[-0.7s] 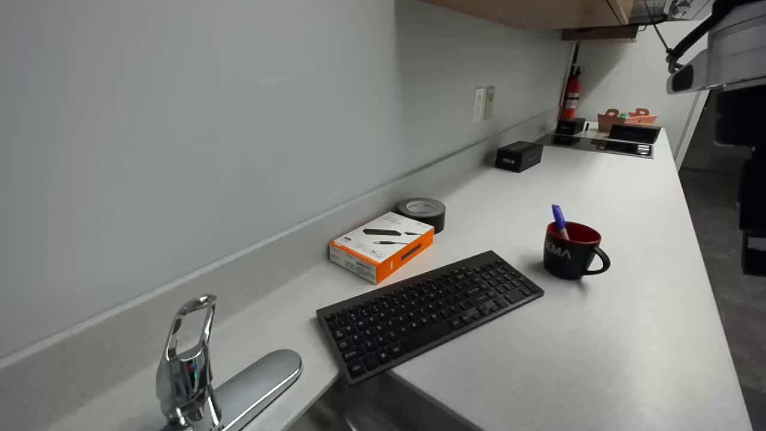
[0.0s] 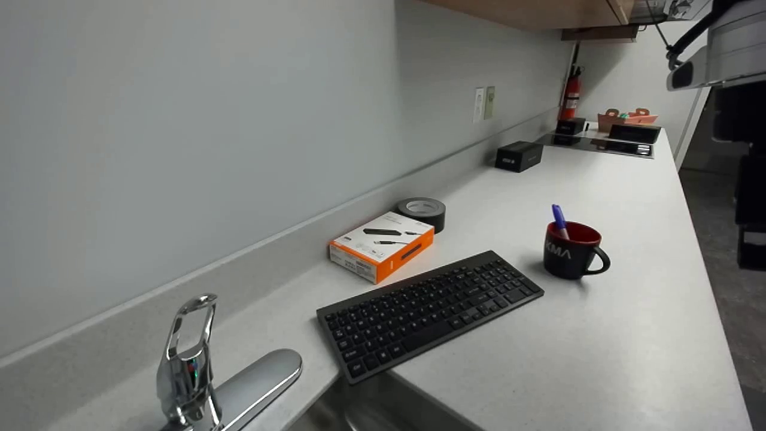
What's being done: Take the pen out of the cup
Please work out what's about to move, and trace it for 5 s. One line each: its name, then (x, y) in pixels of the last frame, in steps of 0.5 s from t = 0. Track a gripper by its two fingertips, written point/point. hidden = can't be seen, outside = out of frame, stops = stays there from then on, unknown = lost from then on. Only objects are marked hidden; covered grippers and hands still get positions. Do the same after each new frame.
gray pen with blue cap: (565, 237) (565, 237) (565, 237) (565, 237) (565, 237) (565, 237) (566, 231) (568, 221) (589, 209) (621, 248) (635, 327)
black robot gripper: (749, 265)/(765, 260) (701, 231)/(728, 226) (653, 198)/(689, 192) (617, 191)/(654, 185) (588, 203)/(620, 195) (559, 214)/(586, 206) (550, 209)/(571, 202) (550, 197)/(565, 190) (563, 180)/(575, 174) (579, 214)/(592, 207) (580, 298)/(591, 287)

